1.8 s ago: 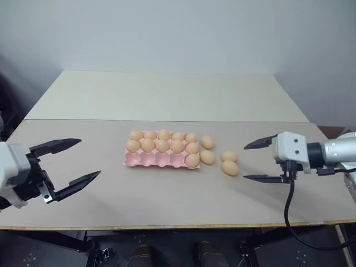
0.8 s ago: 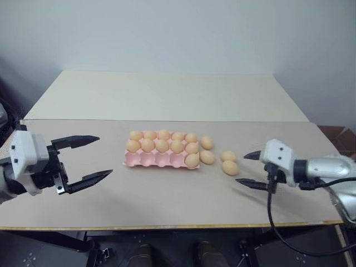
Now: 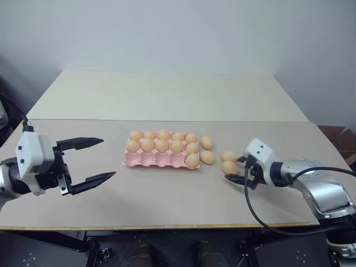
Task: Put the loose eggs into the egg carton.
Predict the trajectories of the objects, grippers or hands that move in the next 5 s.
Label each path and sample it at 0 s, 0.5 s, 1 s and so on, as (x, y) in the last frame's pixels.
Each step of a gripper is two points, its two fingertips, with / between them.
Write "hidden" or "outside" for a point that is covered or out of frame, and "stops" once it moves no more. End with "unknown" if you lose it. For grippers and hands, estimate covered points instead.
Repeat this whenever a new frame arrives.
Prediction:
brown egg: (230, 168) (230, 169) (229, 170) (200, 158) (180, 155) (178, 158) stops
brown egg: (229, 157) (230, 159) (230, 161) hidden hidden (233, 162) (232, 162) (232, 162) (231, 161) (227, 158) (205, 143)
left gripper: (104, 141)/(116, 172) (103, 141)/(115, 173) (102, 143)/(114, 173) (96, 143)/(109, 174) (94, 144)/(108, 175) (104, 144)/(116, 176) (113, 146)/(123, 179) (119, 148)/(126, 181) (123, 150)/(128, 184) (119, 150)/(126, 183) (106, 152)/(116, 182)
right gripper: (235, 160)/(224, 176) (234, 162)/(224, 177) (233, 164)/(224, 177) (203, 152)/(196, 165) (184, 144)/(176, 162) (207, 151)/(200, 175) (225, 155)/(219, 178) (227, 152)/(220, 173) (228, 151)/(220, 167) (223, 151)/(218, 162) (200, 135)/(196, 148)

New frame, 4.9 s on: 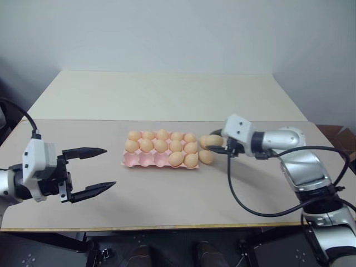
brown egg: (214, 142) (166, 148) (161, 157) (161, 157) (161, 157) (161, 157) (161, 157) (161, 157) (160, 157) (158, 157) hidden
brown egg: (206, 157) (208, 157) (207, 157) (207, 157) (207, 157) (207, 157) (207, 157) (206, 157) (188, 153) (167, 145) (148, 149)
left gripper: (107, 151)/(117, 182) (100, 156)/(111, 185) (97, 157)/(110, 186) (104, 153)/(114, 183) (113, 148)/(121, 180) (115, 148)/(122, 180) (114, 149)/(123, 181) (114, 151)/(123, 182) (103, 155)/(113, 184) (88, 159)/(101, 186) (84, 163)/(98, 189)
right gripper: (210, 134)/(205, 147) (161, 141)/(159, 154) (159, 141)/(155, 164) (193, 147)/(188, 171) (236, 157)/(228, 182) (235, 156)/(227, 179) (220, 152)/(211, 172) (205, 149)/(196, 165) (185, 146)/(180, 157) (163, 137)/(159, 149) (143, 137)/(139, 154)

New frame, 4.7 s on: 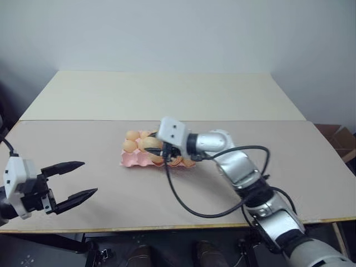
brown egg: (151, 144) (146, 152) (143, 157) (144, 157) (145, 157) (144, 157) (146, 157) (144, 158) stops
brown egg: hidden hidden (203, 142) hidden (206, 142) (205, 142) (207, 142) (205, 142) (206, 128) (169, 126) (139, 137)
left gripper: (85, 163)/(98, 189) (84, 163)/(98, 189) (85, 161)/(99, 187) (98, 156)/(110, 185) (114, 153)/(122, 185) (116, 152)/(124, 183) (118, 155)/(125, 186) (117, 157)/(125, 188) (103, 159)/(113, 189) (88, 165)/(100, 194) (85, 168)/(98, 196)
right gripper: (147, 136)/(144, 149) (140, 138)/(136, 158) (143, 135)/(137, 160) (188, 136)/(180, 161) (245, 151)/(234, 173) (242, 135)/(228, 153) (222, 132)/(208, 147) (210, 135)/(199, 147) (208, 124)/(199, 134) (171, 120)/(162, 133) (141, 126)/(130, 143)

